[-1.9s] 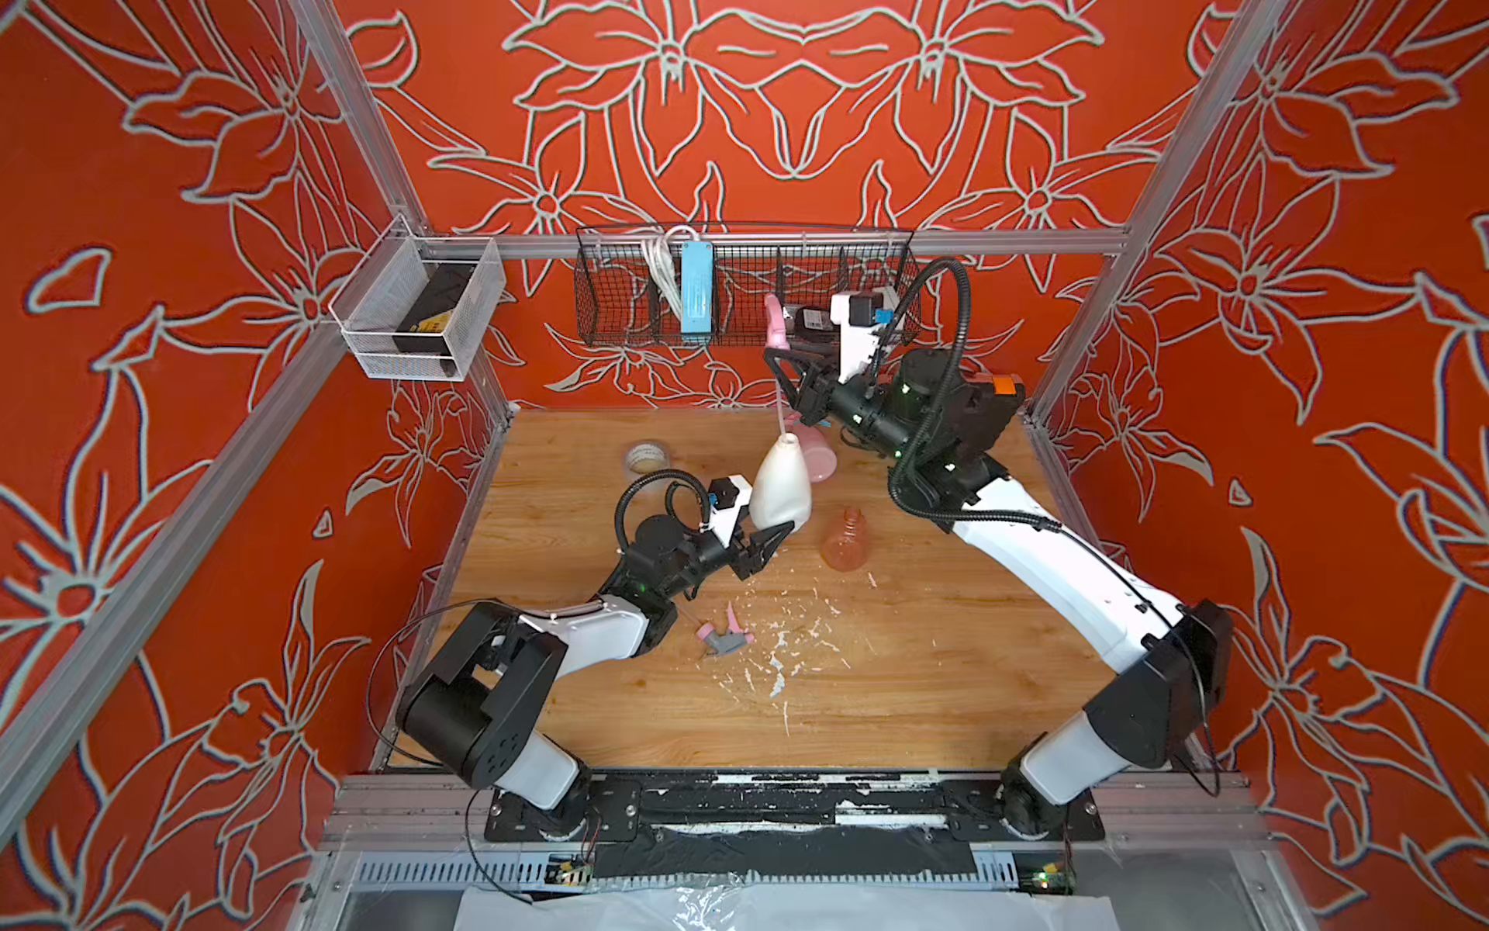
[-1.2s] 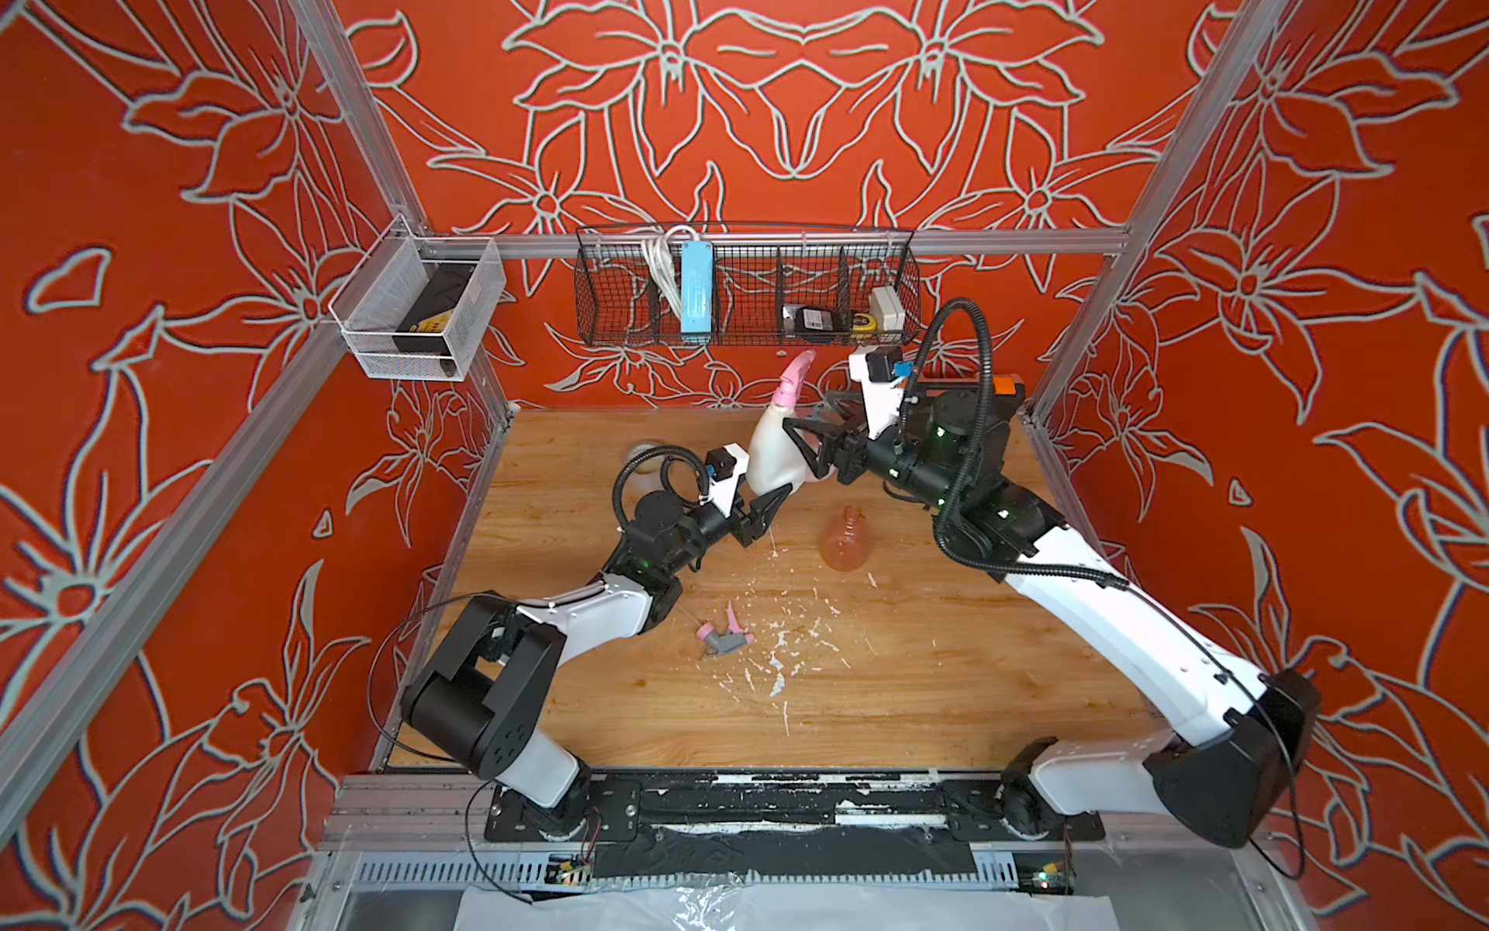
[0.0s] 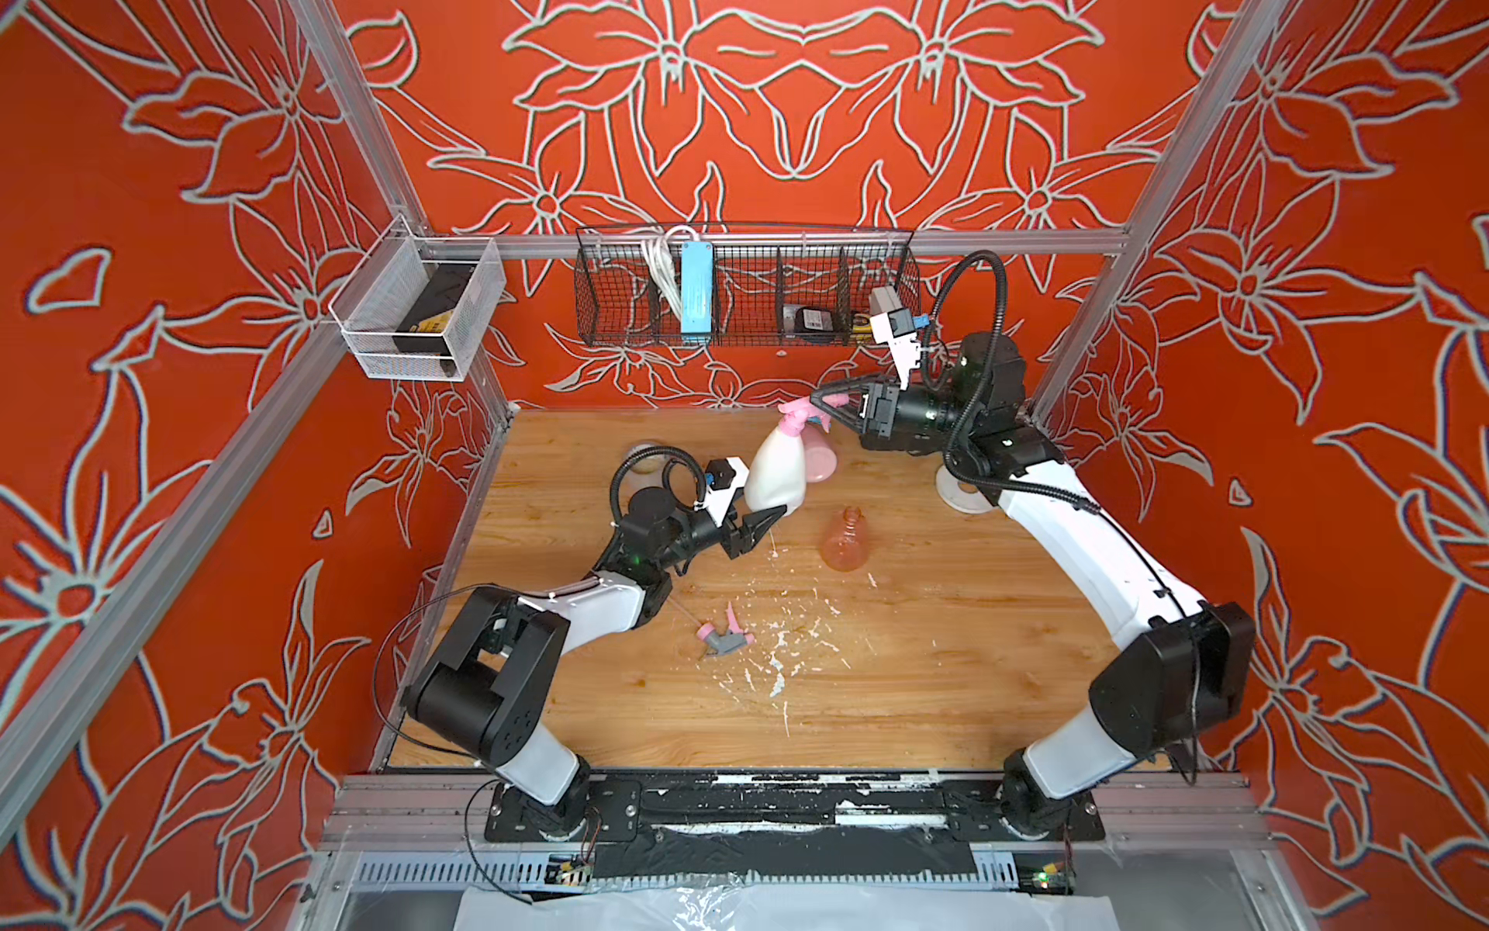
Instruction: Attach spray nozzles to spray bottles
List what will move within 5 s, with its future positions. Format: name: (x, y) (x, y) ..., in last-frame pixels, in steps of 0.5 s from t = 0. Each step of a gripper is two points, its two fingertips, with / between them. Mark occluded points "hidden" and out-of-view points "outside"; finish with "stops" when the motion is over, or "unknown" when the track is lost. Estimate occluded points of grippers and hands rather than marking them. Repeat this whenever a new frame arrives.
pink spray nozzle: (800, 417) (810, 414) (811, 410) (800, 412) (793, 419) (785, 413) (786, 412) (794, 408) (796, 425) (794, 444) (791, 451)
right gripper: (812, 400)/(819, 391) (800, 414)/(812, 405) (809, 412)/(816, 400) (797, 413)/(809, 401) (790, 422)/(804, 411) (781, 438)/(795, 424) (783, 440)/(797, 426) (798, 432)/(810, 418) (800, 445)/(814, 431) (798, 457)/(812, 443) (796, 459)/(810, 445)

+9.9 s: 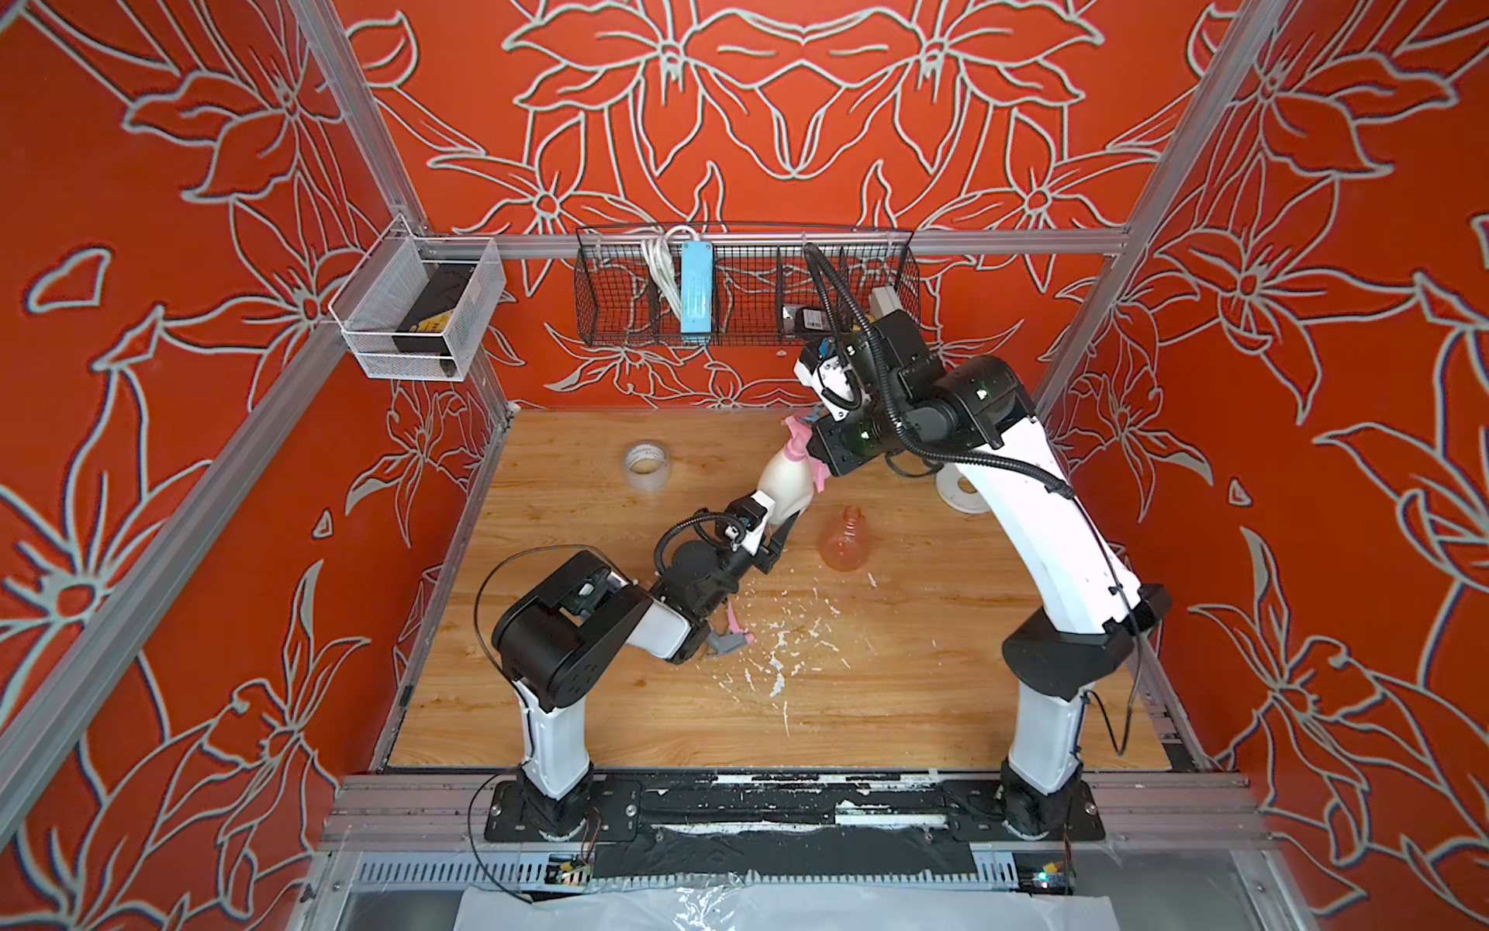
pink spray nozzle: (805, 445) (800, 445) (801, 442) (799, 440) (779, 444) (781, 442) (782, 439) (790, 433) (787, 420) (800, 400) hidden
right gripper: (807, 447)/(821, 433) (804, 461)/(817, 446) (805, 470)/(817, 454) (783, 474)/(800, 458) (773, 463)/(791, 451) (776, 453)/(794, 443) (780, 444)/(796, 435) (788, 438)/(802, 429) (784, 427)/(798, 417) stops

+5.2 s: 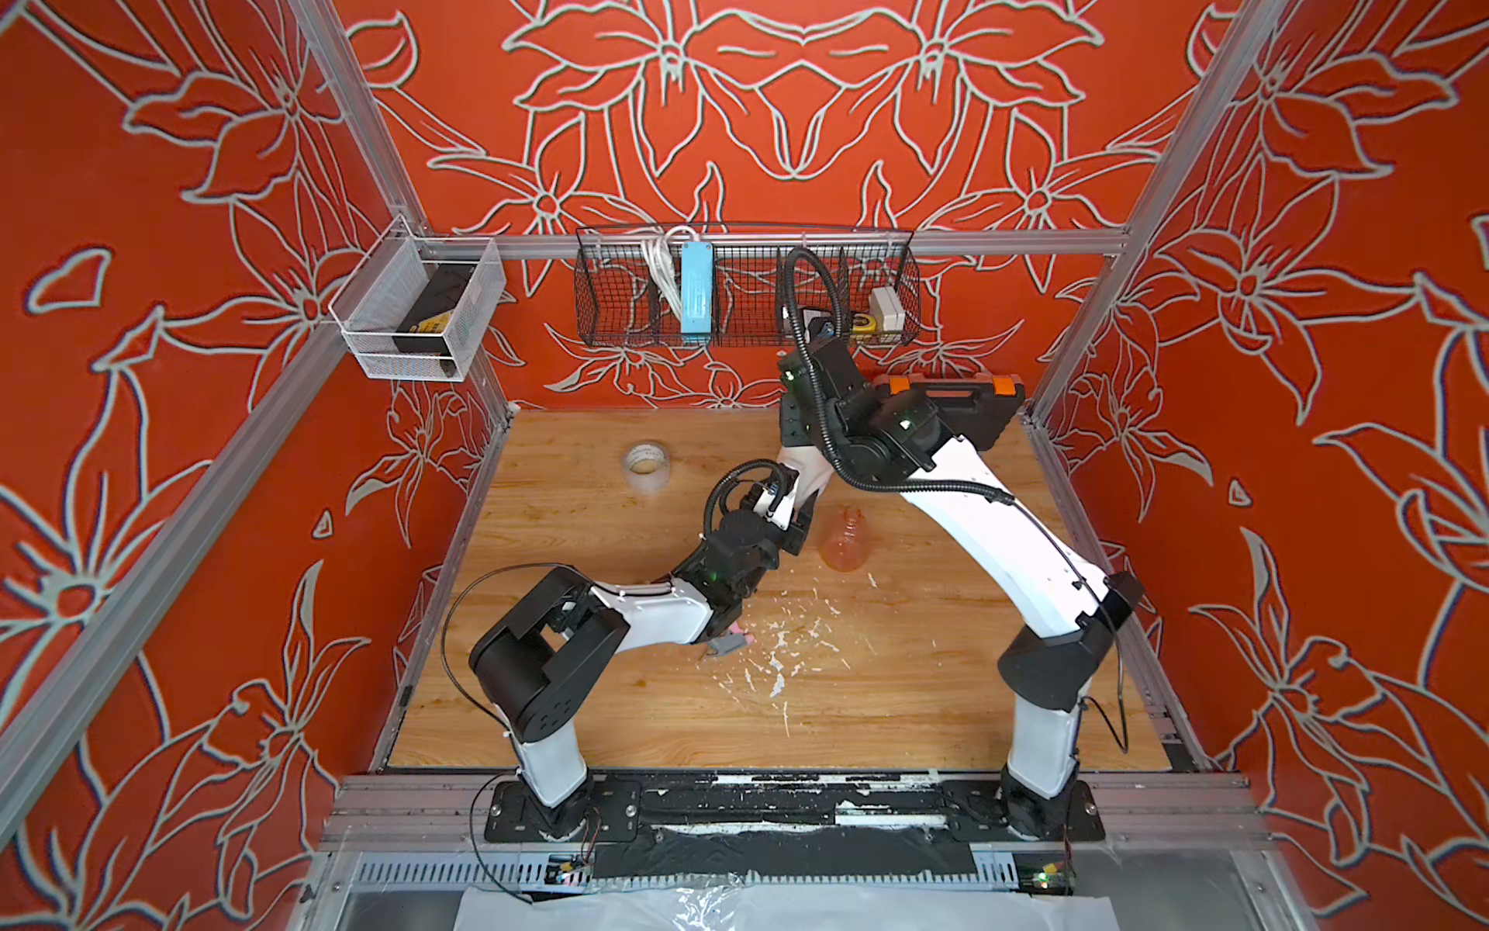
left gripper: (782, 477)/(819, 496) (784, 486)/(821, 505) (782, 491)/(819, 512) (770, 484)/(810, 507) (772, 491)/(812, 514) (772, 493)/(814, 514) (772, 498)/(811, 521) (772, 500)/(812, 526) (772, 493)/(814, 517) stops
right gripper: (784, 428)/(805, 421) (786, 442)/(807, 435) (784, 449)/(803, 438) (814, 447)/(828, 433) (782, 452)/(800, 440) (766, 450)/(785, 438) (801, 409)/(818, 400) (810, 414)/(824, 405) stops

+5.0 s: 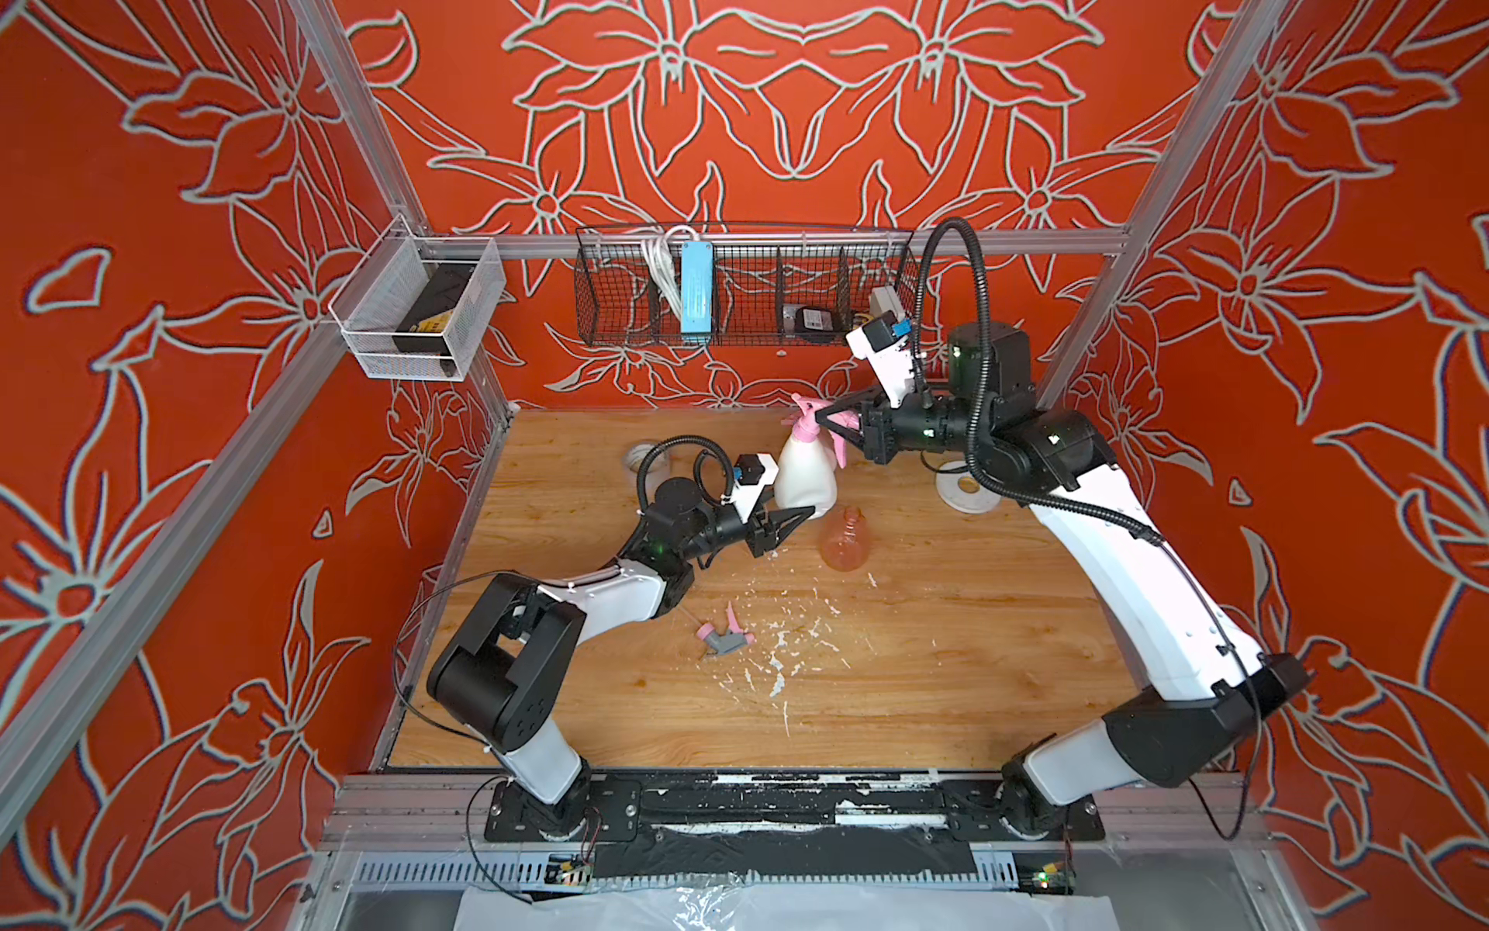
white spray bottle: (805, 475) (793, 481) (785, 490) (779, 484) (776, 479) (773, 481) (771, 478) (769, 470) (773, 468) (776, 475) (781, 481)
pink spray nozzle: (817, 421) (805, 429) (795, 437) (787, 432) hidden hidden hidden (771, 425) stops
left gripper: (775, 486)/(817, 510) (765, 488)/(803, 512) (757, 497)/(794, 520) (752, 492)/(790, 514) (751, 486)/(787, 507) (750, 488)/(786, 507) (749, 487)/(786, 503) stops
right gripper: (814, 417)/(826, 407) (799, 426)/(812, 415) (789, 436)/(803, 424) (782, 429)/(798, 418) (775, 431)/(793, 423) (768, 440)/(788, 435) (763, 451)/(784, 446) (768, 458)/(788, 452) (783, 455)/(799, 443) (772, 454)/(787, 441) (743, 452)/(760, 441)

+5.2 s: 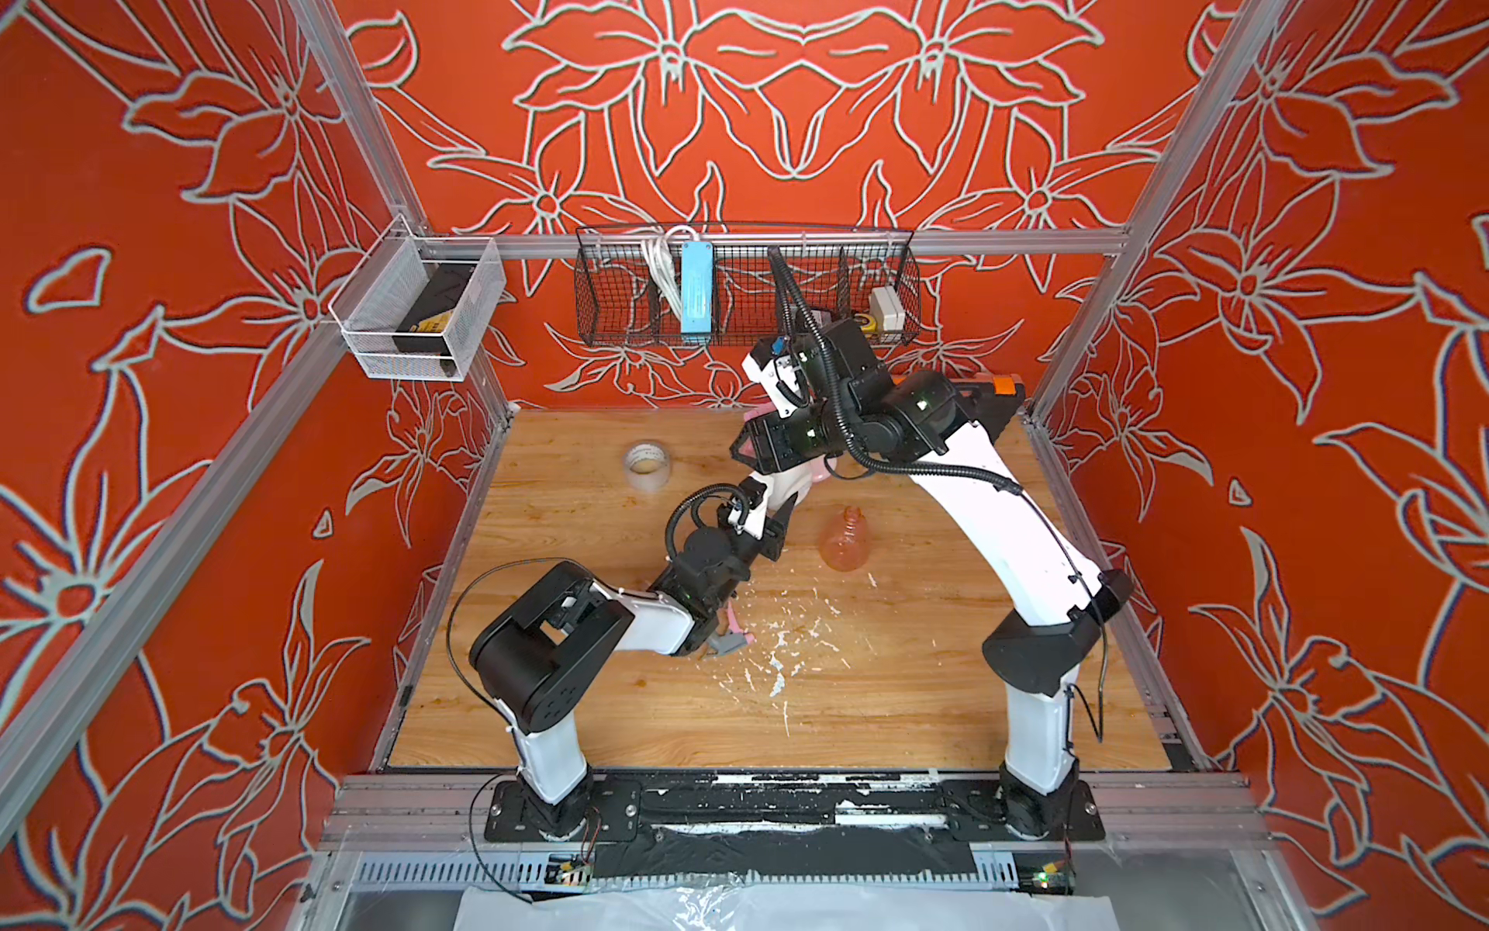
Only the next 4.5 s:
white spray bottle: (784, 482) (799, 486) (808, 491) (808, 486) (810, 479) (821, 491) (860, 495) (898, 498) stops
pink spray nozzle: (765, 424) (780, 428) (794, 427) (804, 415) (805, 405) hidden hidden hidden hidden hidden
left gripper: (756, 482)/(796, 498) (769, 489)/(809, 510) (778, 495)/(818, 519) (777, 490)/(816, 513) (782, 481)/(820, 502) (800, 491)/(840, 512) (754, 493)/(791, 503) (707, 496)/(742, 493) (696, 492)/(727, 488) (686, 491)/(714, 486)
right gripper: (731, 452)/(749, 440) (765, 440)/(781, 428) (789, 433)/(804, 422) (794, 427)/(811, 419) (801, 427)/(820, 421) (814, 447)/(835, 445) (856, 453)/(876, 453) (898, 459)/(917, 461) (894, 459)/(913, 461) (880, 473)/(901, 474)

